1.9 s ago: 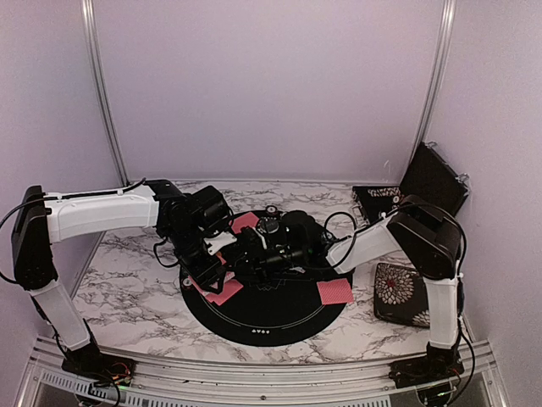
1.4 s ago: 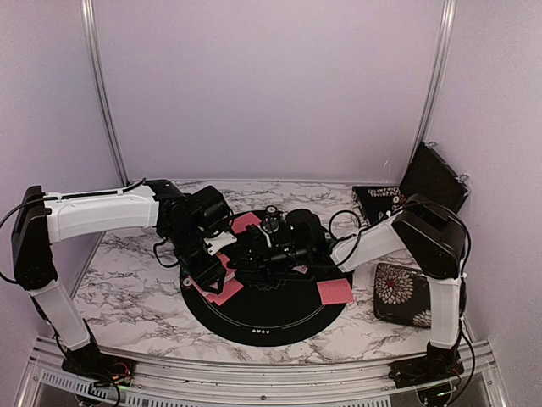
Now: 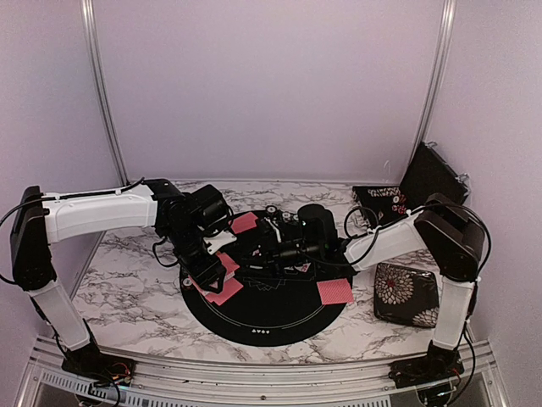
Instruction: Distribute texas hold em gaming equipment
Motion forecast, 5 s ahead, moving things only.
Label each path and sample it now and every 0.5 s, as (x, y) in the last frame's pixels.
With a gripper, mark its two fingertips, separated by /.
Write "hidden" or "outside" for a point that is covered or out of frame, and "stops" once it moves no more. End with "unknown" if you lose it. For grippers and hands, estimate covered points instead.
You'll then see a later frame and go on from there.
red-backed playing card: (219, 269) (219, 269) (219, 269) (218, 269) (218, 269) (219, 268) (223, 266) (231, 259) (246, 250) (252, 251) (249, 257)
right gripper: (237, 261)/(235, 272) (237, 261)/(235, 272) (235, 263)/(235, 272) (233, 265)/(234, 271) (233, 266)/(234, 269) (234, 265)/(235, 267) (239, 260)/(240, 263) (249, 253)/(250, 255) (263, 244)/(264, 246) (266, 242)/(267, 245) (261, 247)/(261, 250)

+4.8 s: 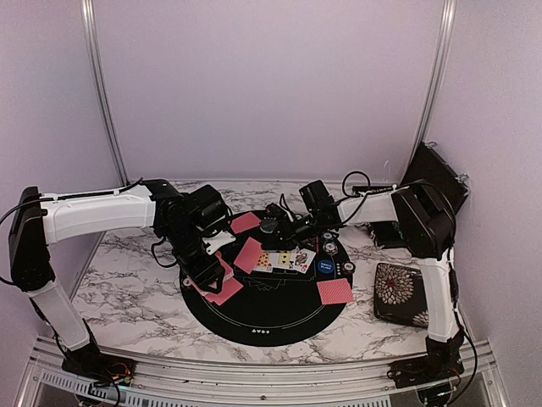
right gripper: (261, 245)/(262, 248) (260, 246)/(261, 248) (258, 246)/(259, 249) (247, 240)/(253, 248) (245, 237)/(253, 247) (244, 240)/(252, 251) (240, 246)/(248, 258) (237, 253)/(243, 266) (228, 260)/(234, 274) (222, 265)/(229, 280) (220, 268)/(225, 283)

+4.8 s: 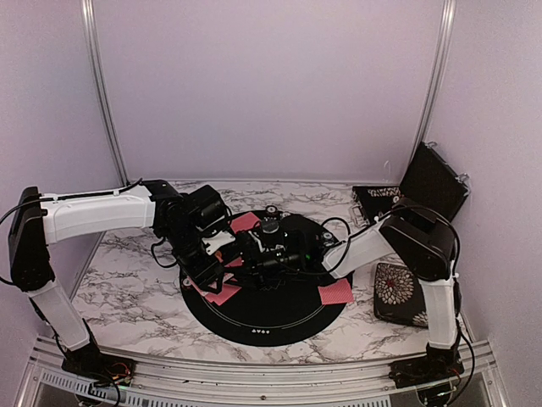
red-backed playing card: (213, 273) (213, 273) (213, 273) (214, 272) (215, 271) (216, 270) (218, 269) (219, 269) (219, 269) (219, 268) (225, 265)
right gripper: (220, 267)/(225, 282) (220, 268)/(224, 283) (221, 267)/(225, 279) (222, 266)/(227, 272) (224, 265)/(230, 271) (227, 264)/(235, 272) (230, 261)/(235, 267) (233, 259)/(236, 264) (234, 262)/(236, 266) (235, 262)/(237, 266) (241, 259)/(243, 262)

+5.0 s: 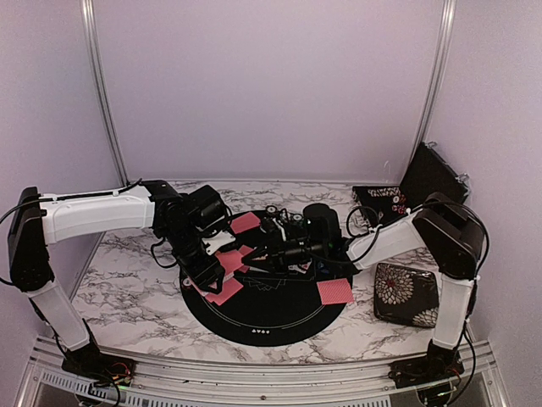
red-backed playing card: (225, 265) (235, 254) (244, 249) (251, 243) (243, 250) (239, 254) (238, 255) stops
right gripper: (241, 259)/(243, 262) (251, 248)/(252, 251) (261, 243)/(262, 245) (267, 238)/(268, 240) (256, 242)/(257, 245) (252, 247)/(253, 249) (251, 247)/(251, 250) (248, 246)/(249, 249) (245, 247)/(246, 250) (241, 243)/(246, 249) (237, 237)/(247, 245)

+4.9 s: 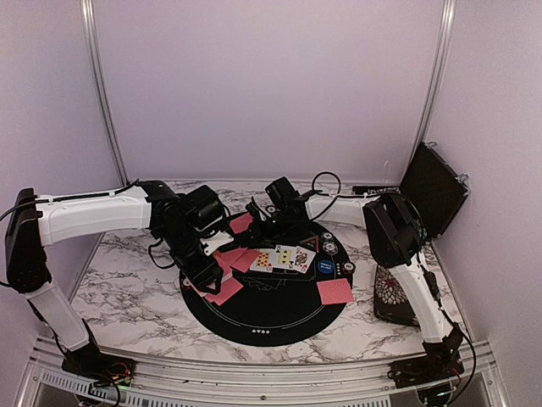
deck of red-backed cards: (212, 276) (212, 276) (212, 276) (215, 275) (231, 273) (260, 277) (271, 291) (277, 301) (280, 308) stops
left gripper: (217, 293)/(202, 287) (217, 293)/(202, 287) (217, 293)/(202, 287) (221, 293)/(205, 287) (236, 290)/(222, 285) (273, 289)/(256, 289) (285, 302)/(268, 305) (291, 312)/(275, 314) (292, 319)/(278, 322) (295, 319)/(281, 322) (298, 319)/(283, 323)
right gripper: (236, 237)/(246, 247) (239, 235)/(250, 241) (244, 229)/(258, 234) (269, 210)/(284, 219) (304, 181)/(319, 198) (339, 156)/(354, 180) (348, 162)/(362, 188) (352, 162)/(366, 188) (354, 161)/(368, 187) (354, 165)/(368, 192) (358, 165)/(372, 194)

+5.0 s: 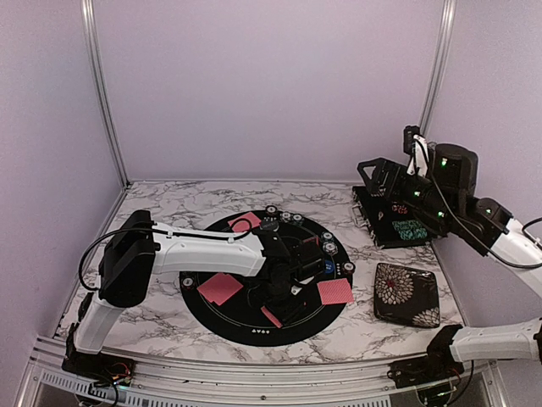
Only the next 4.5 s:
left gripper: (298, 319)/(283, 323) (307, 317)/(287, 326) (311, 316)/(291, 330) (312, 316)/(292, 330) (309, 310)/(289, 323) (305, 303)/(285, 317) (288, 271)/(270, 289) (270, 240)/(256, 262) (222, 208)/(212, 227) (184, 187)/(176, 203)
right gripper: (358, 165)/(372, 194) (359, 167)/(373, 196) (359, 168)/(373, 196) (358, 168)/(372, 196) (357, 168)/(372, 196) (357, 169)/(372, 197) (358, 172)/(371, 200) (358, 176)/(371, 202) (361, 177)/(370, 203) (363, 178)/(370, 203)

